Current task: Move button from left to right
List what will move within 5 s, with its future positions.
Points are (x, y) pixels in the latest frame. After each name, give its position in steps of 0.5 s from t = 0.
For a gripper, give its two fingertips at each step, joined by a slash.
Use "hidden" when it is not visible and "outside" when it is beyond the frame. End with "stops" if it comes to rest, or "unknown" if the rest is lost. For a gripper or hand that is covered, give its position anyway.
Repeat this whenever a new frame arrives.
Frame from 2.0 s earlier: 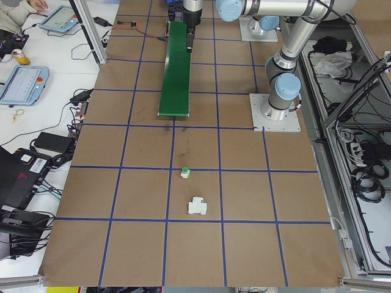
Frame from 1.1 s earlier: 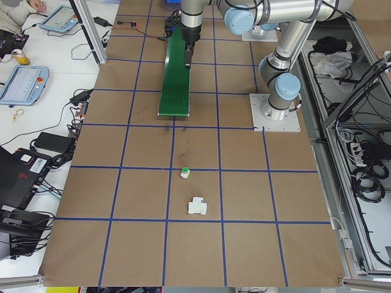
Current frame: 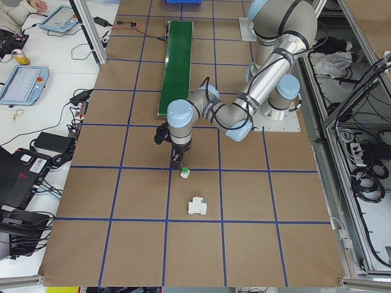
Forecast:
white push button with green cap: (185, 173) (185, 173) (185, 173) (185, 173) (185, 173) (185, 173) (182, 157) (177, 131) (174, 114) (172, 109) (170, 103)
black robot gripper: (176, 169)/(178, 163) (175, 174)/(178, 167) (174, 178)/(178, 171) (173, 182)/(178, 175) (175, 182)/(179, 174) (177, 182)/(181, 174) (175, 165)/(179, 157) (172, 137)/(176, 131) (170, 118)/(173, 113) (169, 113)/(171, 108) (167, 108)/(169, 103)

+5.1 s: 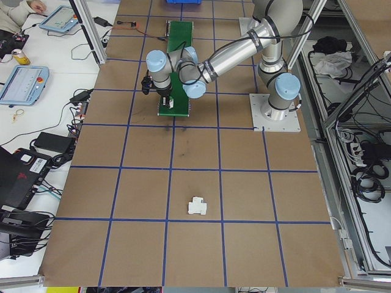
white push button with green cap: (170, 102) (171, 101) (172, 94) (173, 86) (173, 80) (174, 73) (175, 63) (176, 57) (177, 50) (177, 44) (178, 40)
black robot gripper: (167, 107)/(168, 102) (167, 108)/(169, 100) (177, 89)/(177, 81) (187, 70)/(185, 64) (187, 67)/(187, 61) stops

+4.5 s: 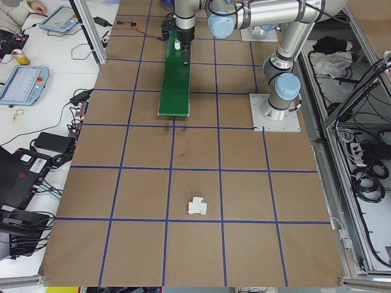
white push button with green cap: (177, 44) (178, 40) (178, 35) hidden hidden hidden hidden hidden hidden hidden hidden

